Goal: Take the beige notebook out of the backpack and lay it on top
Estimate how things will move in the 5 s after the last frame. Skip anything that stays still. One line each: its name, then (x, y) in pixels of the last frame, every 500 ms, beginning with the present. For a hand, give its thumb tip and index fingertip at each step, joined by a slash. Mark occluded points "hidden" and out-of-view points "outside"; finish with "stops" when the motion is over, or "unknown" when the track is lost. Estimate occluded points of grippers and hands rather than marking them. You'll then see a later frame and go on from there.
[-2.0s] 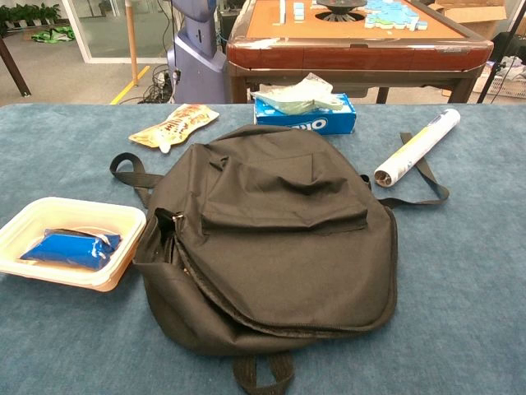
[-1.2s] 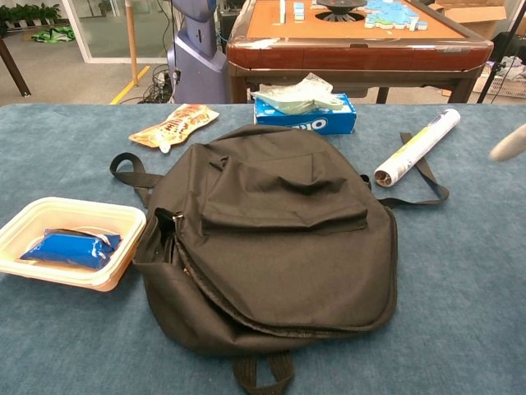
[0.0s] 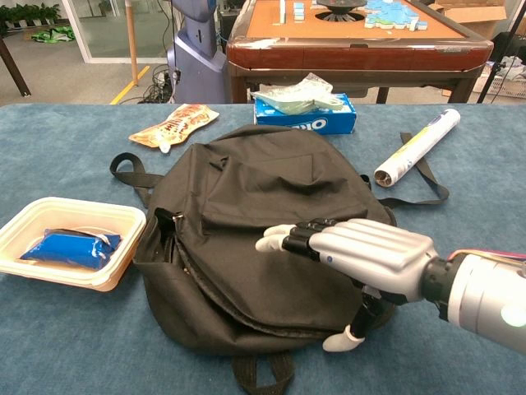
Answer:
black backpack: (267, 241) (267, 239) (265, 237) (261, 235) (261, 234) (264, 236) (265, 237) (266, 238) (267, 235) (268, 225) (268, 225)
left robot hand: outside outside outside outside outside outside outside outside outside (88, 177)/(143, 143) (158, 220)/(206, 190)
right robot hand: (325, 346)/(257, 246) (334, 322)/(268, 225) (326, 300)/(266, 221) (300, 280)/(258, 257) (304, 272)/(283, 260) (308, 290)/(299, 273) (305, 275)/(301, 265) (298, 232)/(291, 220) (275, 141)/(272, 120) (276, 111)/(281, 91) (279, 108)/(286, 90)

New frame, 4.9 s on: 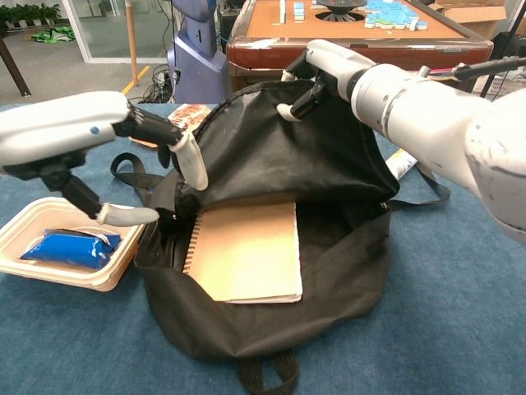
black backpack: (268, 225) (268, 226) (268, 229) (269, 230) (270, 230) (271, 231) (277, 232) (280, 230) (279, 233) (278, 234) (277, 239)
beige spiral notebook: (243, 247) (243, 247) (243, 247) (243, 247) (244, 247) (245, 247) (257, 244) (270, 235) (272, 234) (269, 209) (159, 107)
left robot hand: (156, 215)/(201, 187) (163, 239)/(226, 201) (182, 247)/(249, 206) (173, 256)/(238, 219) (177, 263)/(244, 221) (187, 267)/(260, 223) (205, 265)/(271, 212) (223, 249)/(264, 222) (238, 235)/(251, 228) (212, 181)/(227, 161) (95, 54)/(110, 33)
right robot hand: (279, 107)/(285, 89) (281, 110)/(288, 92) (286, 116)/(292, 97) (292, 120)/(299, 101) (293, 123)/(301, 104) (298, 123)/(306, 105) (299, 123)/(308, 105) (301, 124)/(309, 106) (303, 124)/(311, 107) (303, 127)/(311, 109) (291, 146)/(289, 125)

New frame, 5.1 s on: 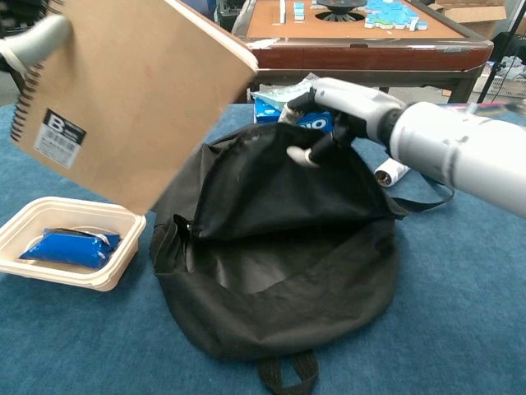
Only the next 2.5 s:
beige spiral notebook: (131, 82) (108, 54) (173, 69) (185, 136) (208, 188) (208, 188)
left robot hand: (67, 25)/(82, 4) (52, 0)/(66, 0) (157, 30)/(164, 4) (201, 121)/(216, 102) (168, 115)/(183, 100) (0, 103)/(12, 89)
right robot hand: (288, 151)/(284, 129) (331, 222)/(270, 114) (413, 152)/(358, 10) (433, 134)/(403, 0) (474, 123)/(434, 2) outside

